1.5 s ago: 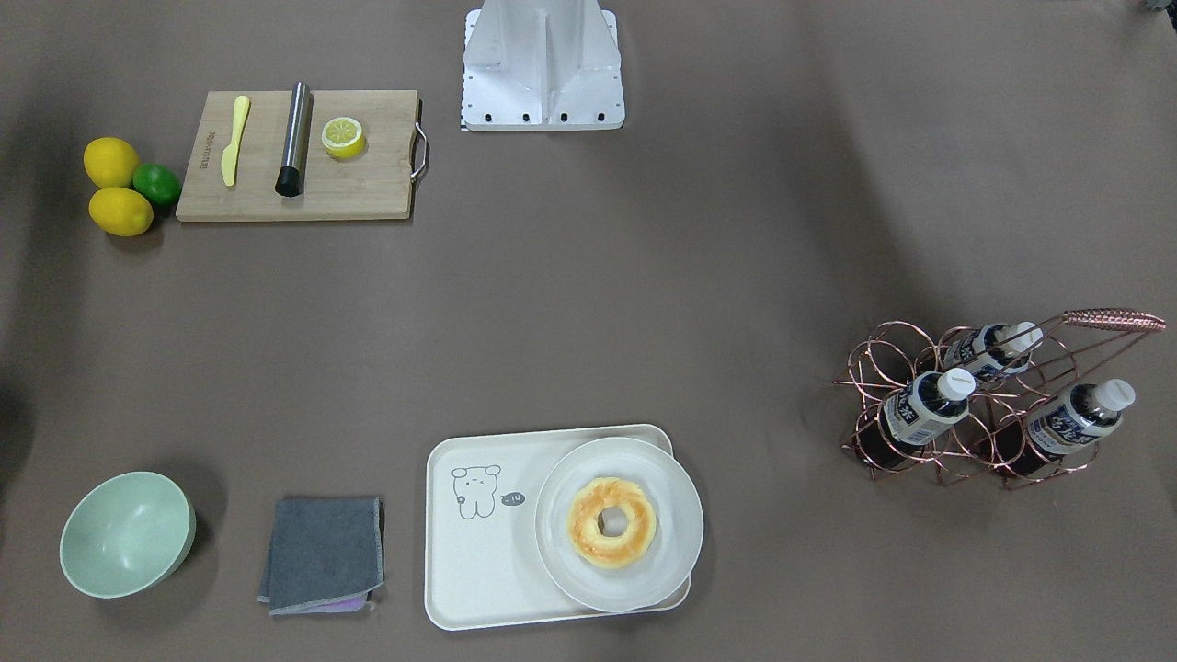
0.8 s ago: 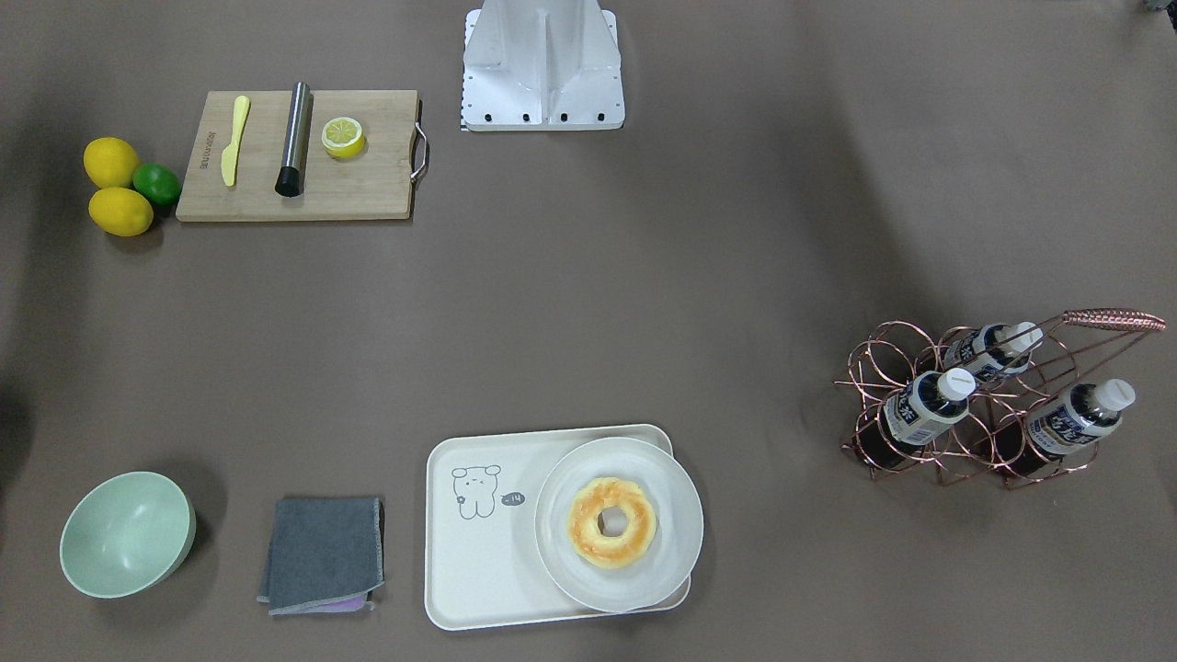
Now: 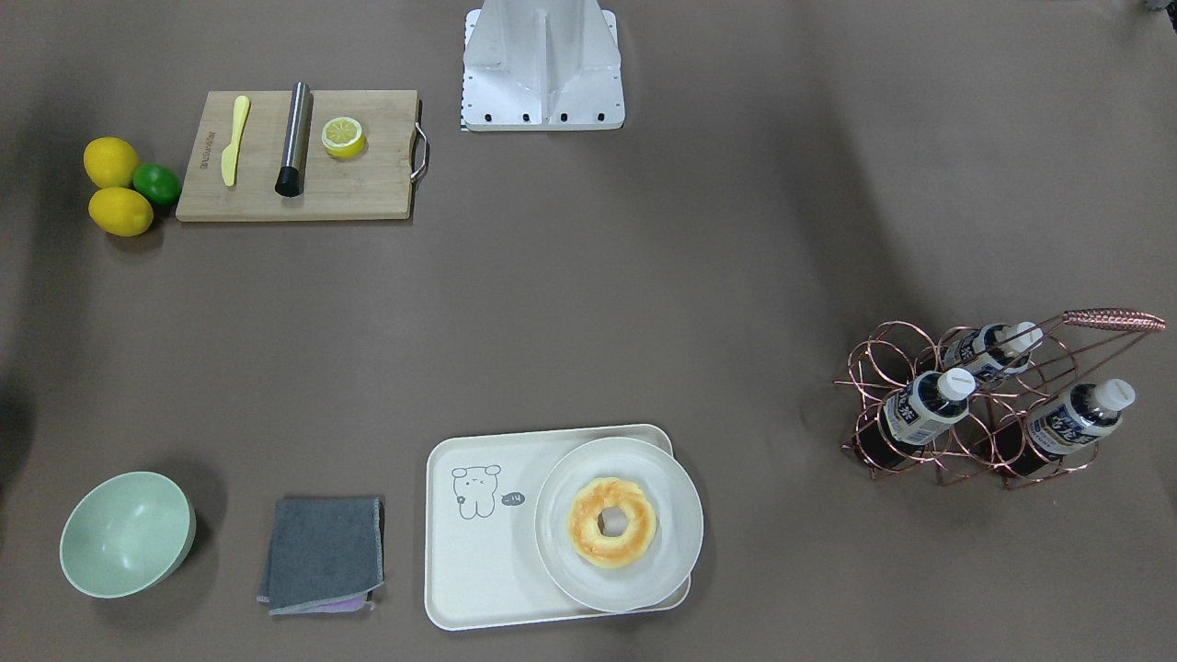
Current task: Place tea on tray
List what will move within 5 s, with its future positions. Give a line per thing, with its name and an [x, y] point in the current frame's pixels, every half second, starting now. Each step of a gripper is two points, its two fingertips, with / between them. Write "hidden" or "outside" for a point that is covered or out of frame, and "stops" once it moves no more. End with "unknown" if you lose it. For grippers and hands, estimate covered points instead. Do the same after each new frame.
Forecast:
tea bottle with white cap: [977, 359] [977, 359] [977, 359] [977, 359] [977, 359] [977, 359] [977, 359] [977, 356] [977, 351] [878, 302] [780, 252]
robot's left gripper: outside outside outside/[1115, 178] [1137, 245]/[1058, 229] [1081, 312]/[1005, 295] [1060, 336]/[995, 321] [1032, 343]/[987, 332] [1027, 343]/[992, 335] [1050, 331]/[1021, 324] [1104, 255]/[1070, 248] [974, 178]/[942, 172]

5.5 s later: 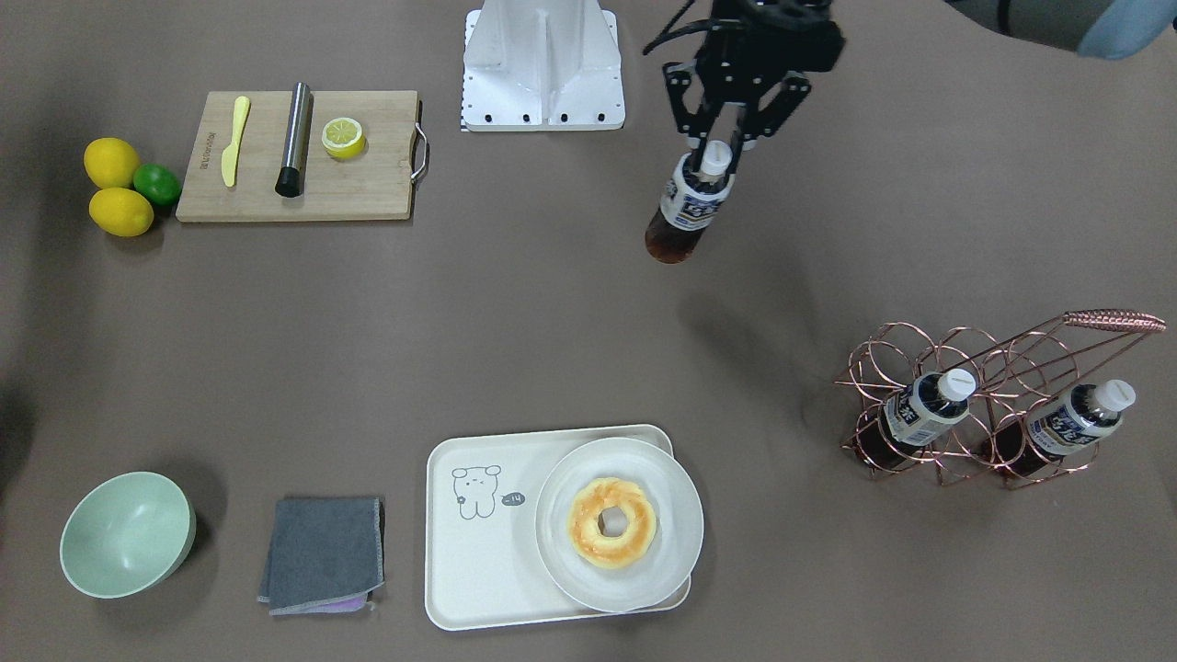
tea bottle with white cap: [688, 206] [633, 211] [579, 216] [529, 221] [542, 222] [555, 222] stops
robot's left gripper: [726, 169]/[697, 168] [568, 178]/[541, 179] [544, 186]/[517, 187] [556, 189]/[530, 190] [571, 194]/[543, 195] [602, 183]/[535, 183] [727, 192]/[646, 187] [906, 208]/[823, 195] [1034, 217]/[956, 199] [1061, 208]/[983, 190] [1068, 205]/[990, 188]
robot's right gripper: outside outside outside outside outside outside [123, 229]/[43, 248] [364, 183]/[292, 195] [509, 133]/[437, 142] [573, 136]/[502, 144] [579, 160]/[516, 165]

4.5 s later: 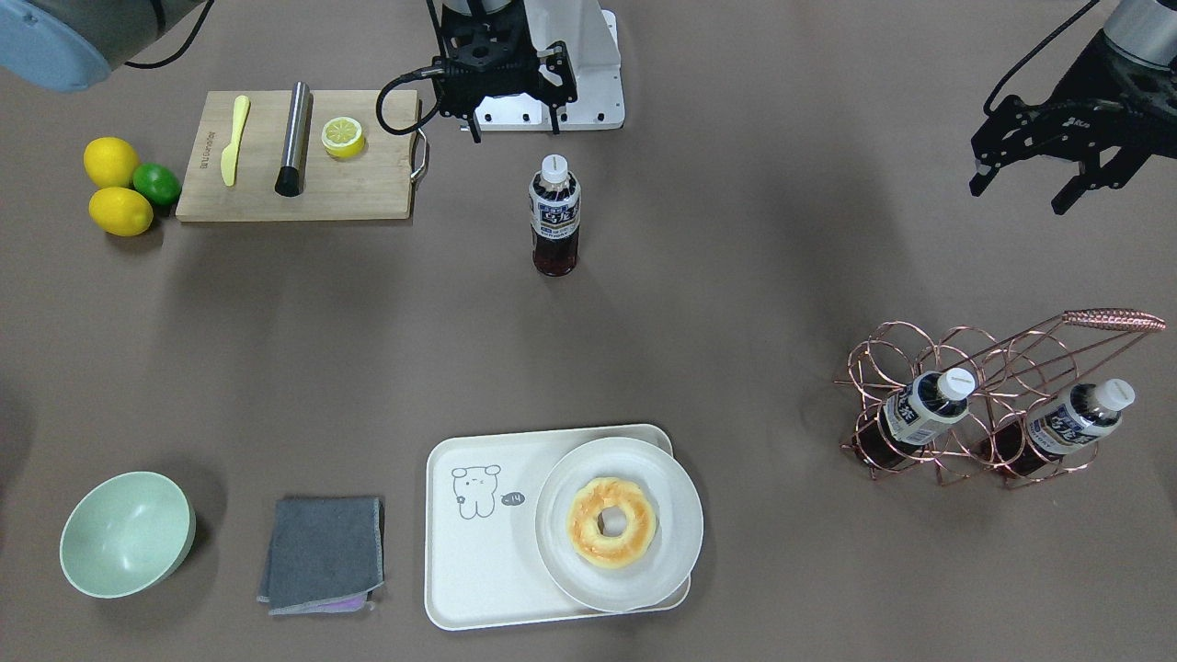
tea bottle with white cap: [555, 222] [555, 222] [555, 222] [546, 248] [519, 322] [488, 411] [465, 501] [464, 509] [464, 517] stops
robot's left gripper: [1062, 207]/[984, 190] [1069, 205]/[990, 188] [1069, 206]/[991, 190] [1068, 212]/[990, 195] [1068, 213]/[990, 195] [1068, 211]/[990, 194] [1068, 210]/[990, 192] [1068, 209]/[989, 192] [1065, 207]/[987, 189] [1063, 203]/[986, 186] [1170, 192]/[1083, 177]
robot's right gripper: [574, 137]/[503, 145] [579, 161]/[517, 166] [572, 172]/[531, 175] [564, 188]/[537, 189] [508, 307]/[478, 307] [474, 449]/[442, 450] [463, 487]/[429, 489] [471, 507]/[437, 509] [478, 508]/[429, 511] [433, 463]/[334, 473] [246, 351]/[140, 367]

